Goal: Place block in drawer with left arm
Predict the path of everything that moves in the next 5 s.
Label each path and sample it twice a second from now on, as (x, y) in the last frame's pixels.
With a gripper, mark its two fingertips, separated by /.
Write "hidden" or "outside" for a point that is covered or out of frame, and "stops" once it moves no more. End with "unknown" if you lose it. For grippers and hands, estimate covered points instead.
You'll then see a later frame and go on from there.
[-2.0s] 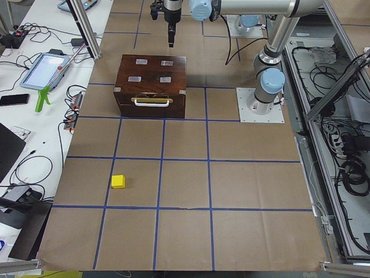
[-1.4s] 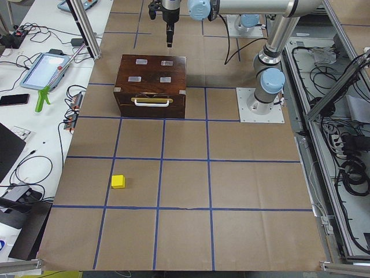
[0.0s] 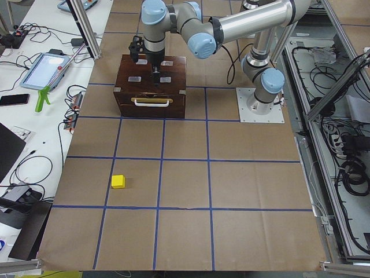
wooden drawer with white handle: (150, 97) (150, 97) (150, 97) (150, 97) (150, 97) (150, 97) (150, 97) (150, 98) (150, 102) (149, 106) (149, 109)
robot's left gripper: (156, 86)/(156, 71) (154, 101)/(153, 84) (155, 106)/(155, 88) (154, 111)/(155, 94) (155, 115)/(155, 98) (154, 118)/(154, 102) (153, 122)/(153, 105) (151, 123)/(152, 107) (152, 129)/(152, 112) (152, 135)/(152, 118) (150, 143)/(151, 125)

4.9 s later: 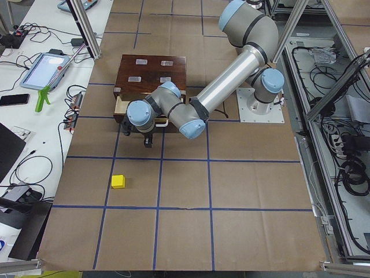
robot's left gripper: (151, 142)/(152, 125) (150, 145)/(151, 127) (152, 149)/(153, 131) (148, 151)/(149, 132) (138, 159)/(140, 141) (123, 174)/(126, 154) (118, 183)/(120, 164) (117, 188)/(120, 170) (120, 190)/(123, 172) (121, 190)/(123, 174) (119, 186)/(121, 175)

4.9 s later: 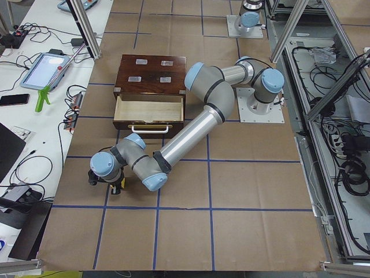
yellow block: (118, 182) (125, 164) (134, 147) (144, 132) (153, 116) (161, 102) (162, 105) (162, 108) stops
robot's left gripper: (120, 187)/(121, 176) (123, 175)/(124, 164) (139, 152)/(140, 141) (155, 127)/(154, 117) (163, 106)/(163, 97) (165, 108)/(164, 99) (163, 114)/(162, 105) (161, 115)/(161, 101) (164, 107)/(162, 91) (167, 83)/(164, 69) (169, 62)/(164, 49)

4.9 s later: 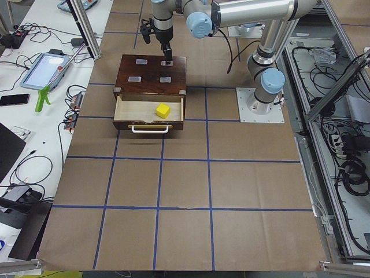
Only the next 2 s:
robot's left gripper: (168, 65)/(164, 52) (172, 54)/(169, 42) (174, 50)/(174, 39) stops

